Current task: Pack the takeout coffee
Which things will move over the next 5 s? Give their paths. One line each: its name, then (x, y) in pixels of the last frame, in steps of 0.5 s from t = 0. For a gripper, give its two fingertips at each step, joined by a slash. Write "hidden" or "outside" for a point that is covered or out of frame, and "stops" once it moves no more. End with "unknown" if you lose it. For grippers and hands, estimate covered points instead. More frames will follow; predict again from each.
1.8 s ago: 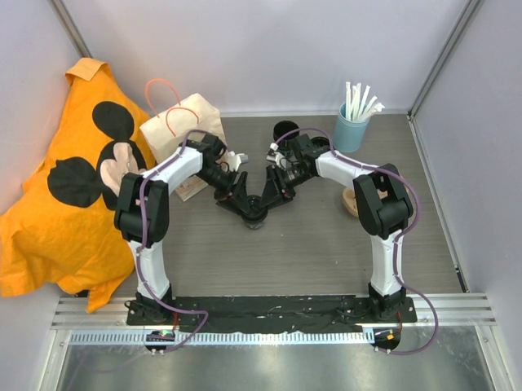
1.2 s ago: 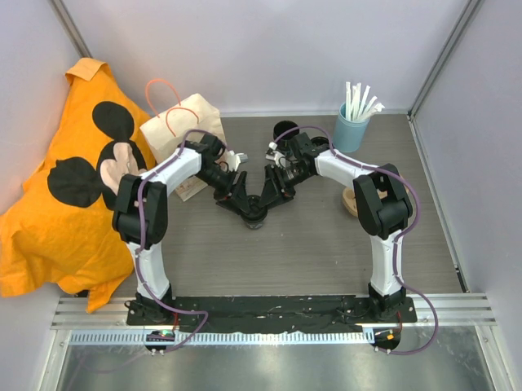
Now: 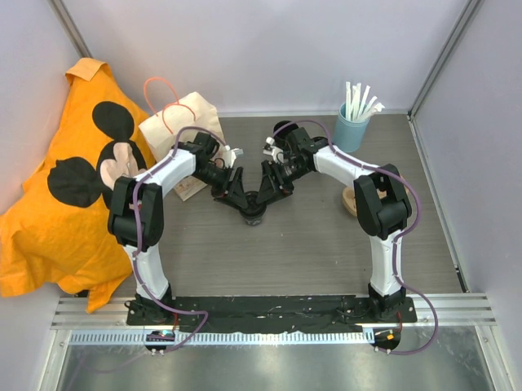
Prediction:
robot's right gripper: (257, 202)/(266, 204) (259, 200)/(268, 202) (263, 193)/(272, 195) (266, 205)/(275, 208) (265, 198)/(272, 203) (271, 193)/(279, 198) (270, 203)/(278, 207) (266, 209)/(274, 214) (264, 209)/(273, 215) (263, 206)/(271, 211) (263, 205)/(269, 209)

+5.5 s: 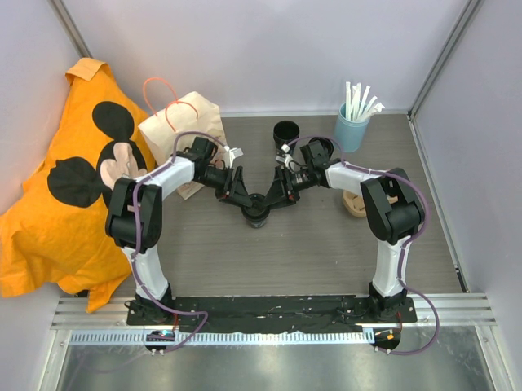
black coffee cup with lid: (256, 210) (256, 210) (256, 210) (257, 211) (259, 212) (260, 213) (261, 216) (266, 217) stops
robot's left gripper: (245, 206)/(252, 204) (246, 207)/(252, 205) (248, 208)/(253, 205) (249, 208)/(254, 206) (249, 208)/(256, 206) (250, 207)/(257, 206) (250, 207)/(258, 206) (250, 206)/(259, 205) (250, 204)/(259, 203) (254, 202)/(262, 201) (255, 200)/(263, 200)
robot's right gripper: (263, 205)/(268, 208) (263, 205)/(268, 209) (263, 205)/(268, 209) (264, 206)/(269, 210) (263, 205)/(270, 209) (263, 206)/(271, 209) (263, 203)/(270, 206) (261, 202)/(269, 205) (263, 203)/(272, 206) (273, 194)/(281, 196) (279, 205)/(285, 206)

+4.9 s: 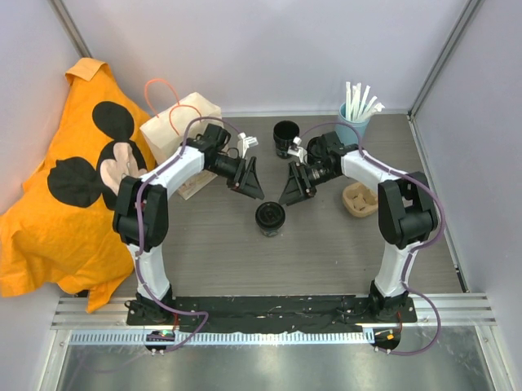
robot's left gripper: (257, 197)/(264, 197) (254, 210)/(263, 211) (256, 212)/(265, 213) (255, 213)/(264, 216) (253, 215)/(263, 217) (253, 219)/(264, 221) (253, 217)/(264, 220) (254, 214)/(265, 218) (253, 207)/(264, 211) stops
robot's right gripper: (279, 203)/(286, 204) (278, 208)/(284, 208) (273, 207)/(279, 207) (272, 207)/(276, 207) (272, 207)/(274, 207) (273, 213)/(275, 213) (272, 213)/(275, 213) (271, 210)/(275, 210) (270, 208)/(277, 208) (274, 209)/(279, 209) (277, 216)/(281, 217)

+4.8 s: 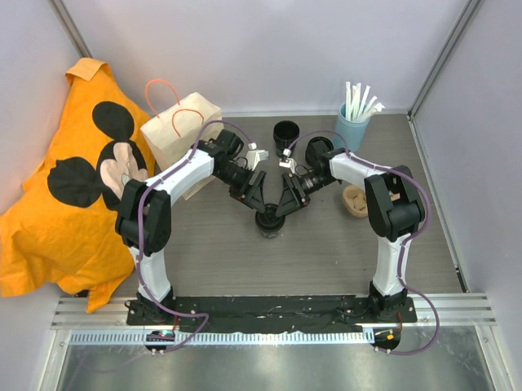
robot's left gripper: (254, 207)/(265, 211) (253, 210)/(264, 213) (254, 211)/(264, 214) (255, 212)/(265, 215) (258, 206)/(267, 209) (260, 202)/(269, 205) (261, 203)/(271, 207) (262, 205)/(271, 208) (262, 206)/(270, 210) (262, 196)/(271, 201) (261, 197)/(271, 202)

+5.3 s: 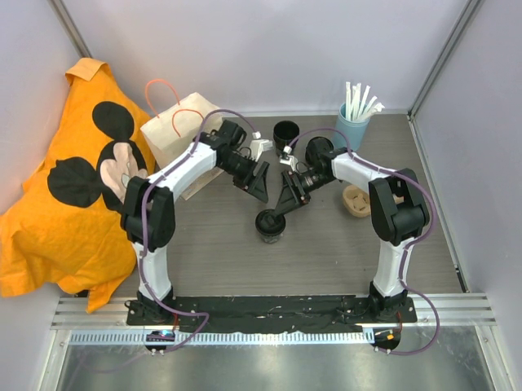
robot's left gripper: (258, 195)/(268, 200) (252, 212)/(261, 216) (247, 221)/(259, 224) (243, 224)/(258, 225) (250, 228)/(265, 228) (251, 227)/(266, 227) (252, 228)/(267, 227) (253, 228)/(267, 228) (254, 230)/(267, 230) stops

